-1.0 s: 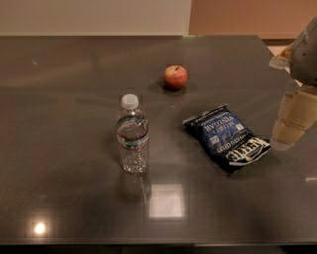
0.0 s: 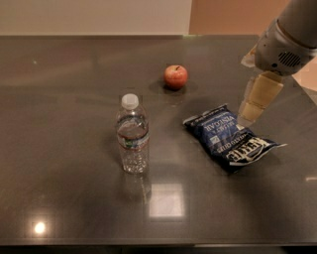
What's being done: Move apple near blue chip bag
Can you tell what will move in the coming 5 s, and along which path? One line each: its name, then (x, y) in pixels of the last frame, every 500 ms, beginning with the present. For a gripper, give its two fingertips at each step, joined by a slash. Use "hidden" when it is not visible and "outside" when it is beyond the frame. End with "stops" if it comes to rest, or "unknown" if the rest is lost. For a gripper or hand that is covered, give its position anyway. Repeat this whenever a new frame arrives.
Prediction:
red apple: (175, 77) (175, 77) (175, 77) (175, 77) (175, 77) (175, 77) (175, 77) (175, 77) (174, 78) (178, 78) (184, 83)
robot gripper: (243, 123)/(244, 62) (222, 110)/(230, 59) (204, 101)/(217, 57) (194, 99)/(209, 57) (184, 97)/(201, 58) (175, 95)/(195, 59) (169, 93)/(190, 58) (167, 92)/(187, 58) (169, 87)/(175, 72) (174, 87)/(179, 71) (181, 92)/(185, 75)

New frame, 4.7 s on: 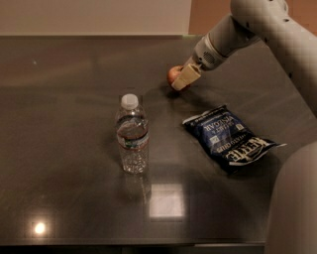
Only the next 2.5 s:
red apple: (179, 78) (186, 85) (193, 92) (193, 97) (193, 102) (193, 105)
robot gripper: (176, 87)/(181, 71) (183, 95)/(188, 77) (190, 103)/(195, 83) (193, 111)/(200, 84) (197, 120)/(205, 84) (199, 126)/(208, 84)

